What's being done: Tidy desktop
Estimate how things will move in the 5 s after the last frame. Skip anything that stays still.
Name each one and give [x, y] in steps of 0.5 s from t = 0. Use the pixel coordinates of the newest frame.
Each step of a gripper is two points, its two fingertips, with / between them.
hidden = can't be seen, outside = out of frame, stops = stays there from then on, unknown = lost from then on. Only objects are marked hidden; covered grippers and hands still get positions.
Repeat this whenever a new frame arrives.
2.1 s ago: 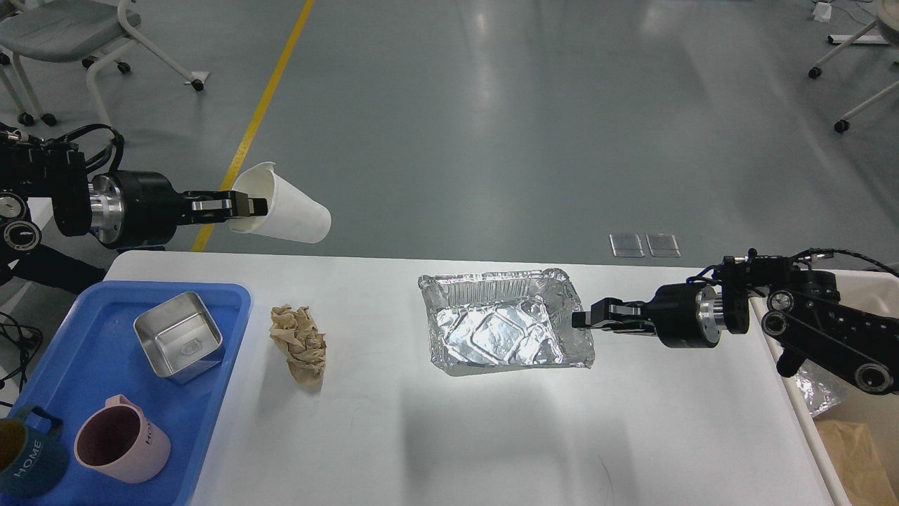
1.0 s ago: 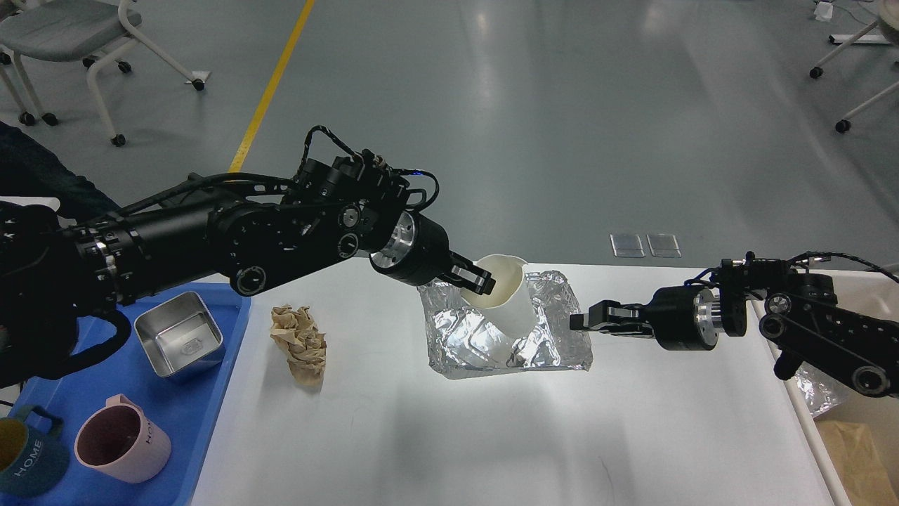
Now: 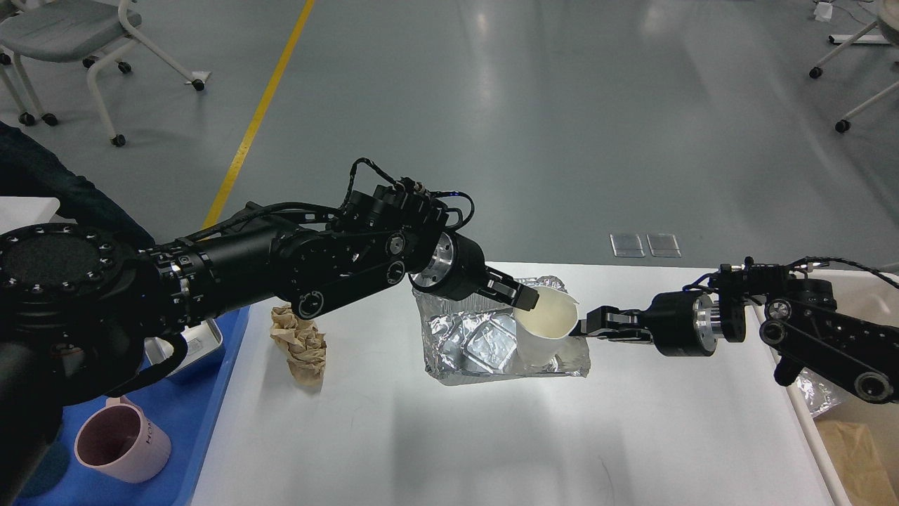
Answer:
white paper cup: [545, 325] [555, 333] [548, 336] [541, 339] [551, 340] stops
aluminium foil tray: [503, 330] [507, 334] [508, 336] [508, 337] [515, 339] [518, 337] [517, 342] stops
crumpled brown paper: [301, 344] [301, 344] [301, 344] [301, 344] [301, 344] [301, 344] [301, 344] [301, 344] [307, 340] [283, 298] [308, 247]
robot's left gripper: [542, 294]/[506, 279] [454, 201]/[409, 200] [263, 135]/[220, 150] [89, 200]/[46, 234] [1, 225]/outside [175, 253]/[136, 282] [247, 268]/[208, 295] [294, 315]/[258, 335] [314, 324]/[314, 324] [264, 270]/[264, 270] [258, 186]/[258, 186]
robot's right gripper: [561, 324]/[561, 324] [566, 328]/[566, 328] [565, 330]/[565, 330] [567, 330]/[567, 330] [574, 331]/[574, 331] stops

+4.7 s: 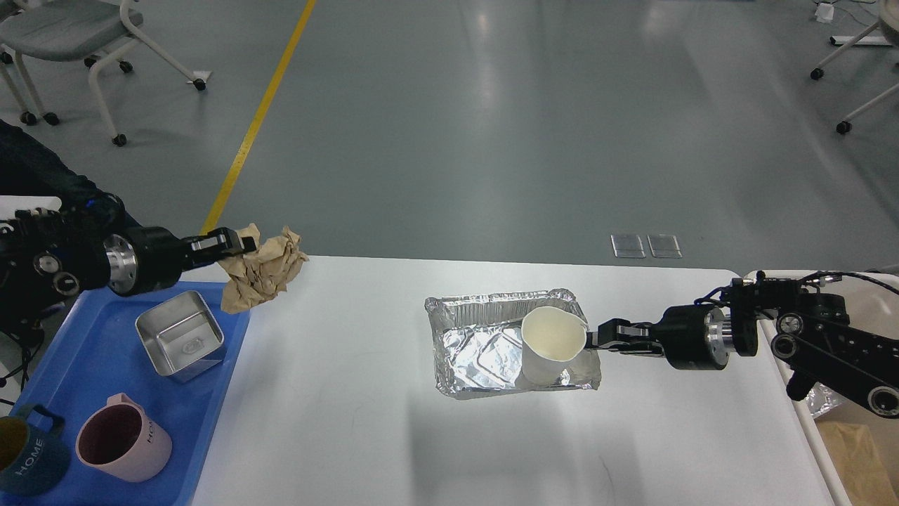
white paper cup: [552, 344] [548, 344] [548, 343] [547, 344] [544, 347] [580, 327] [686, 308] [795, 324] [808, 367] [821, 409] hidden
aluminium foil tray: [513, 343] [511, 344] [514, 343] [516, 344] [517, 347] [549, 325] [651, 296] [764, 307] [794, 357] [824, 406] hidden
crumpled brown paper: [261, 268] [342, 232] [472, 276] [482, 309] [489, 342] [522, 322] [626, 286] [737, 285] hidden hidden hidden
robot's left gripper: [249, 230]/[249, 230] [309, 186]/[309, 186] [476, 238]/[476, 238] [505, 270]/[463, 265] [504, 243]/[460, 245] [392, 147]/[366, 182] [240, 155]/[271, 204] [228, 193]/[274, 230] [235, 207]/[281, 244] [210, 207]/[260, 241] [200, 228]/[250, 261]
robot's right gripper: [571, 337]/[571, 337] [570, 339]/[570, 339] [573, 337]/[573, 337] [572, 334]/[572, 334] [574, 333]/[574, 333] [585, 330]/[585, 330] [699, 306]/[699, 306] [848, 347]/[848, 347] outside [881, 184]/[829, 228] [729, 197]/[669, 218]

